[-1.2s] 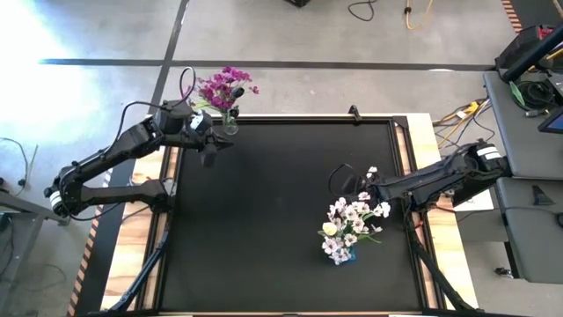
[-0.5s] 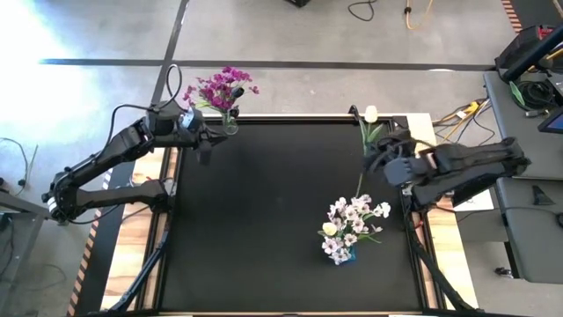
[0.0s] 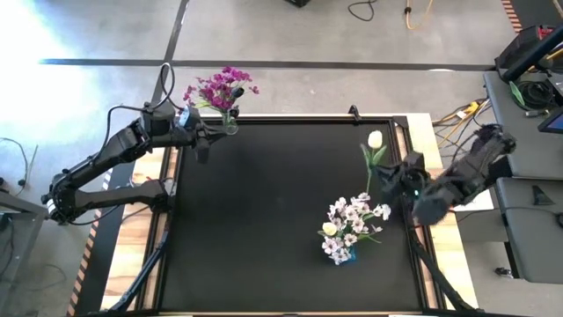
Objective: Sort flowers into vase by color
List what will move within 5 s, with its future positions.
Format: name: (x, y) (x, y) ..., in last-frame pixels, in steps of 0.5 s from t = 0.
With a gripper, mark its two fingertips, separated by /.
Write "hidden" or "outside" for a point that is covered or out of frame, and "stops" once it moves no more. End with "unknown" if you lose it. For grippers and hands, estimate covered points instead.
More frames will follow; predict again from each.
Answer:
cream tulip with green stem: (372, 159) (371, 182) (366, 192) (360, 202) (355, 212) stops
robot's left gripper: (227, 134)/(227, 134) (227, 133)/(227, 134) (227, 134)/(227, 134) (227, 134)/(227, 134) (227, 136)/(227, 136) (228, 136)/(228, 136) (231, 137)/(231, 137) (230, 137)/(230, 137) (230, 137)/(230, 137) (231, 136)/(231, 136) (245, 142)/(245, 142)
robot's right gripper: (370, 162)/(370, 162) (369, 189)/(369, 189) (362, 202)/(362, 202) (355, 221)/(355, 220) (356, 233)/(360, 224) (364, 217)/(365, 214) (352, 190)/(352, 190) (352, 191)/(352, 191) (356, 192)/(356, 192) (357, 196)/(357, 196) (356, 165)/(356, 165)

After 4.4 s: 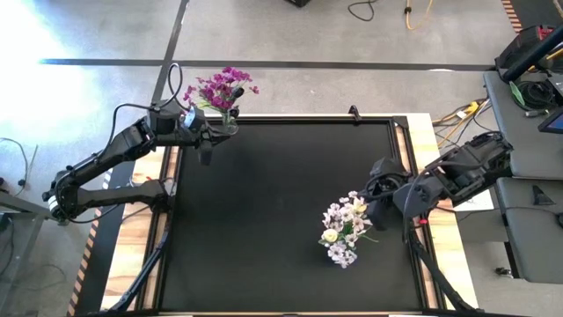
robot's left gripper: (230, 137)/(230, 137) (242, 138)/(242, 138) (247, 148)/(247, 148) (247, 150)/(247, 150) (243, 159)/(243, 159) (234, 168)/(234, 168) (221, 171)/(221, 171) (224, 173)/(224, 173) (226, 176)/(226, 176) stops
robot's right gripper: (357, 197)/(357, 197) (359, 172)/(359, 171) (336, 148)/(336, 148) (324, 140)/(324, 140) (326, 156)/(326, 156) (342, 173)/(342, 173) (351, 180)/(351, 180) stops

